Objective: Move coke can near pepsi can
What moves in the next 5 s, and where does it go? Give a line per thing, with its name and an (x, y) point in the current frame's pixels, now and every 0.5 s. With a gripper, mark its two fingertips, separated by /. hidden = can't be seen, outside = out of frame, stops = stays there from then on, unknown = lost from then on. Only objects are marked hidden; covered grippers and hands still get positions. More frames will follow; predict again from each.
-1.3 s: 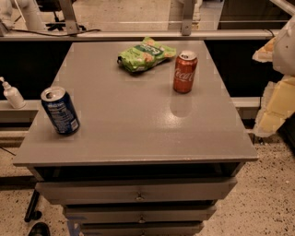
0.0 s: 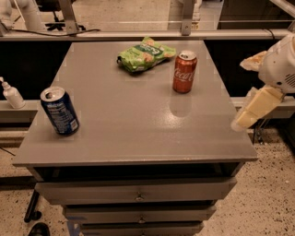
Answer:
red coke can: (185, 72) (185, 72) (185, 72) (185, 72) (185, 72) (185, 72) (184, 70) (183, 66) (183, 60) (180, 58) (158, 70)
robot gripper: (235, 126)/(242, 64) (212, 116)/(225, 64) (191, 108)/(209, 65) (181, 99)/(202, 58) (174, 91)/(195, 57) (171, 84)/(189, 58) (173, 78)/(185, 58) (172, 72)/(182, 56) (171, 65)/(182, 50) (168, 62)/(179, 47) (147, 75)/(158, 58)

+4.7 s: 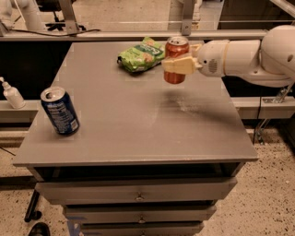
red coke can: (176, 60) (149, 74) (131, 82) (116, 86) (101, 91) (96, 97) (91, 103) (87, 109) (85, 111) stops
robot gripper: (164, 65)/(176, 49) (139, 81)/(149, 62) (120, 89)/(130, 69) (105, 94)/(114, 74) (89, 98)/(99, 78) (85, 105)/(94, 83) (80, 112)/(90, 88) (74, 118)/(85, 92) (74, 121)/(83, 93) (77, 125)/(87, 88) (87, 134)/(99, 79)

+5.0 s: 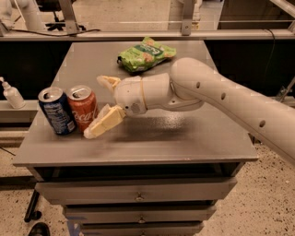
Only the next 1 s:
robot gripper: (87, 134)/(99, 79) (104, 115)/(116, 63) (128, 89)/(139, 40)

